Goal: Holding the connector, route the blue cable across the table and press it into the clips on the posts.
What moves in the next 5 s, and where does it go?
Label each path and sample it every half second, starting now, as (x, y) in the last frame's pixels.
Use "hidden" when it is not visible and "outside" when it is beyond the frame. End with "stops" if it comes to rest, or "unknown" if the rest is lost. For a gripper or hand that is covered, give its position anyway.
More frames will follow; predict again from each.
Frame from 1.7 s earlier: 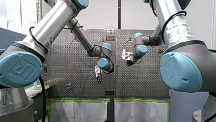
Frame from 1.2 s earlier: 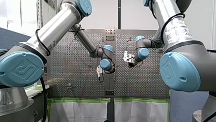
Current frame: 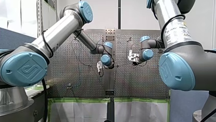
robot's left gripper: (113, 66) (113, 66) (118, 64) (125, 63) (125, 64) (127, 64) (129, 64) (127, 63) (126, 54) (126, 41) (128, 43)
robot's right gripper: (134, 63) (134, 63) (135, 63) (137, 59) (138, 59) (138, 59) (138, 59) (137, 57) (138, 46) (140, 36) (139, 38)

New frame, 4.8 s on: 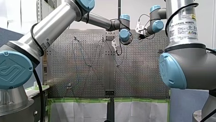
robot's left gripper: (127, 42) (128, 42) (124, 41) (126, 42) (125, 43) (127, 38) (121, 31) (115, 25) (115, 29) (114, 34) (113, 44)

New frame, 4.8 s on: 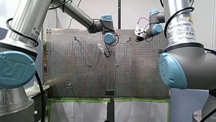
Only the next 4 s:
robot's left gripper: (113, 39) (112, 51) (109, 55) (105, 60) (100, 64) (97, 66) stops

